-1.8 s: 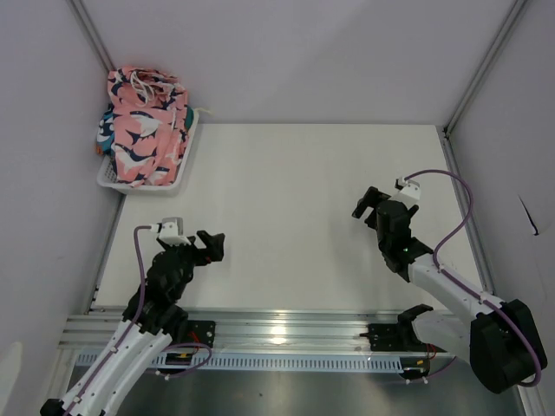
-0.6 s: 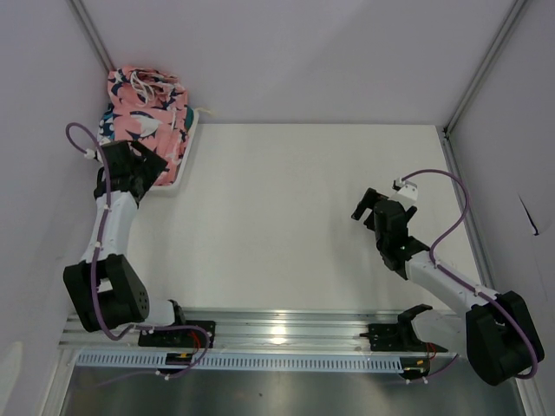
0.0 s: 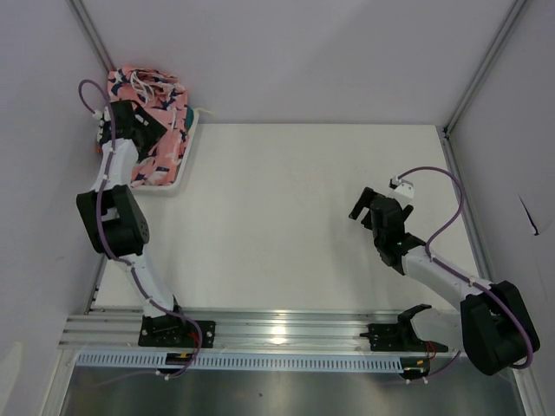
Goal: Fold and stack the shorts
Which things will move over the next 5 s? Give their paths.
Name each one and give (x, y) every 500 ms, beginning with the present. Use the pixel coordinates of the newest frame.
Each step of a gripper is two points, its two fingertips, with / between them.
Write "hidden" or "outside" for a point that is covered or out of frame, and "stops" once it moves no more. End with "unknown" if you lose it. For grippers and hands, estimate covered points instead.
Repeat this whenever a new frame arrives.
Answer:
pink shark-print shorts: (147, 127) (147, 127) (178, 139) (210, 152) (236, 175) (252, 215) (268, 256) (274, 275) (272, 276) stops
robot's left gripper: (149, 153)/(165, 134) (166, 158)/(166, 158) (157, 129)/(157, 129) (192, 56)/(192, 56) (227, 86)/(227, 86) (300, 135)/(300, 135) (263, 215)/(267, 213) (212, 226)/(237, 222) (208, 238)/(234, 237) stops
robot's right gripper: (358, 204)/(384, 215) (358, 205)/(385, 216) (358, 204)/(384, 215) (358, 204)/(384, 215) (361, 202)/(388, 213) (368, 200)/(394, 213) (372, 199)/(398, 212) (339, 211)/(364, 214) (337, 226)/(355, 232) (338, 250)/(352, 256) (337, 251)/(338, 252)

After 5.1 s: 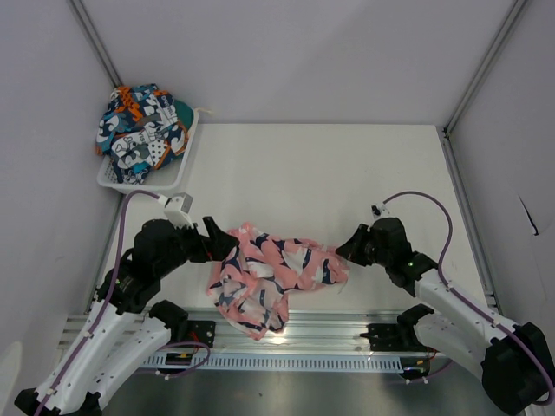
pink shark-print shorts: (270, 276) (289, 247) (322, 215) (331, 208) (332, 208) (332, 207) (330, 207) (330, 214) (294, 245) (242, 291) (227, 309)
robot's left gripper: (211, 239)/(237, 239) (221, 232)/(247, 230) (237, 206)/(260, 206) (280, 206)/(301, 210) (296, 229)/(318, 243) (310, 228)/(328, 238) (312, 240)/(322, 244) (303, 235)/(303, 235) (270, 197)/(270, 197) (220, 213)/(220, 213) (238, 216)/(238, 216)
robot's right gripper: (337, 251)/(337, 251) (329, 180)/(329, 180) (343, 160)/(343, 160) (341, 166)/(341, 166) (344, 168)/(344, 168) (346, 167)/(346, 167) (355, 163)/(355, 163) (369, 155)/(369, 155) (427, 140)/(427, 140) (498, 197)/(498, 196) (331, 233)/(337, 221)

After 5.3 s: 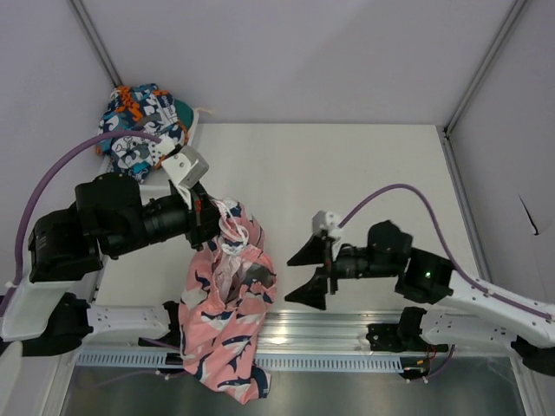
pink shark-print shorts: (227, 305) (227, 303) (237, 296) (259, 277) (280, 258) (290, 252) (286, 197) (282, 169) (280, 198) (283, 201) (286, 206)
robot's left gripper: (243, 213)/(243, 213) (242, 212)/(242, 212) (235, 208)/(235, 208) (225, 177)/(225, 177) (219, 176)/(219, 176) (226, 191)/(226, 191) (244, 127)/(244, 127) (218, 98)/(218, 98) (207, 127)/(207, 127) (244, 106)/(244, 106) (204, 141)/(228, 128)
robot's right gripper: (283, 297)/(286, 265) (253, 289)/(261, 260) (267, 262)/(268, 262) (317, 210)/(318, 210) (338, 207)/(339, 207) (349, 215)/(350, 214) (329, 124)/(329, 124) (339, 92)/(340, 91) (348, 140)/(348, 140) (330, 109)/(331, 109) (346, 127)/(369, 133)

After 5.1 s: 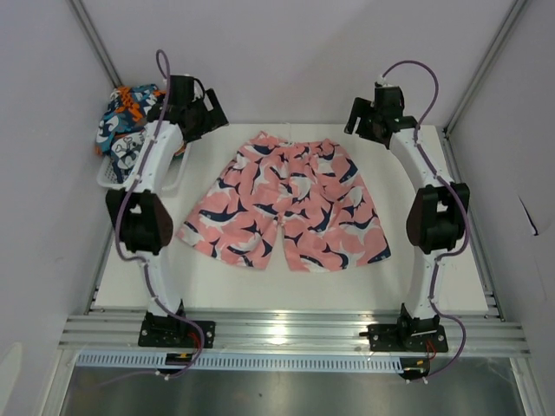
pink shark-print shorts: (286, 206) (286, 206) (283, 209) (263, 224) (263, 225) (263, 225) (263, 225) (263, 225) (263, 225) (287, 223) (307, 222)
robot's left gripper: (203, 137)/(228, 125) (242, 199)/(270, 198) (260, 224)/(289, 228) (242, 218)/(271, 220) (266, 247)/(293, 258) (292, 278)/(318, 292) (311, 286)/(336, 301) (316, 299)/(335, 312) (319, 313)/(320, 313) (335, 312)/(335, 312) (365, 342)/(365, 342)
robot's right gripper: (346, 129)/(367, 136) (349, 184)/(368, 187) (362, 221)/(371, 224) (308, 270)/(326, 267) (344, 203)/(357, 206) (335, 173)/(345, 175) (336, 184)/(345, 186) (340, 185)/(340, 185) (340, 185)/(340, 185) (357, 177)/(357, 177) (385, 185)/(385, 185)

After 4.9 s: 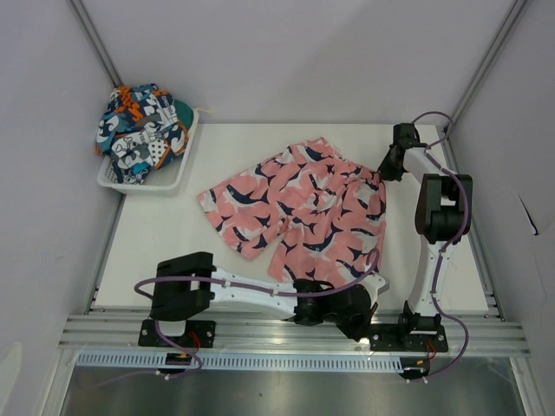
robot's left gripper: (369, 334)/(369, 334) (324, 297)/(339, 307) (250, 238)/(270, 236) (241, 250)/(260, 245) (241, 248)/(260, 242) (235, 241)/(253, 234) (235, 243)/(252, 236) (236, 253)/(252, 247) (236, 252)/(246, 247) (243, 244)/(246, 242) (243, 237)/(243, 237)
robot's right gripper: (382, 179)/(382, 179) (391, 178)/(401, 184) (353, 140)/(364, 144) (336, 164)/(350, 163) (345, 169)/(357, 167) (341, 175)/(350, 174) (343, 176)/(343, 176) (348, 171)/(348, 171) (348, 171)/(348, 171) (347, 171)/(347, 171) (357, 163)/(357, 163)

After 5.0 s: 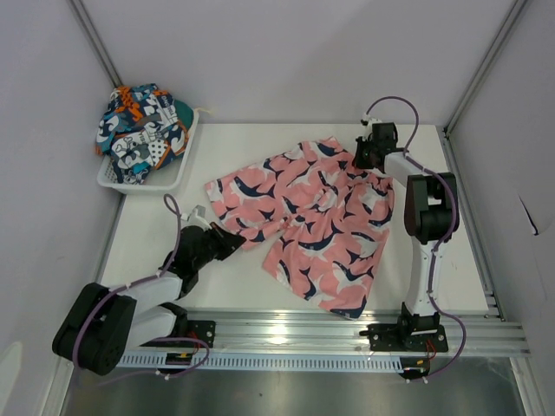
pink shark-print shorts: (310, 219) (323, 202) (325, 202) (320, 212) (295, 236) (284, 247) (284, 247) (284, 247) (283, 247) (283, 246) (289, 242)
robot's left gripper: (244, 238)/(244, 238) (241, 242)/(241, 242) (250, 246)/(260, 241) (250, 220)/(263, 214) (225, 192)/(238, 183) (198, 165)/(210, 153) (196, 170)/(208, 158) (218, 180)/(231, 170) (275, 201)/(291, 197) (316, 243)/(332, 245) (332, 270)/(348, 274)
robot's right gripper: (355, 164)/(355, 164) (372, 143)/(372, 143) (373, 152)/(373, 152) (372, 173)/(372, 173) (354, 197)/(366, 198) (341, 176)/(350, 181) (335, 178)/(343, 184) (338, 180)/(346, 186) (339, 177)/(348, 183) (340, 175)/(341, 175) (344, 168)/(344, 168)

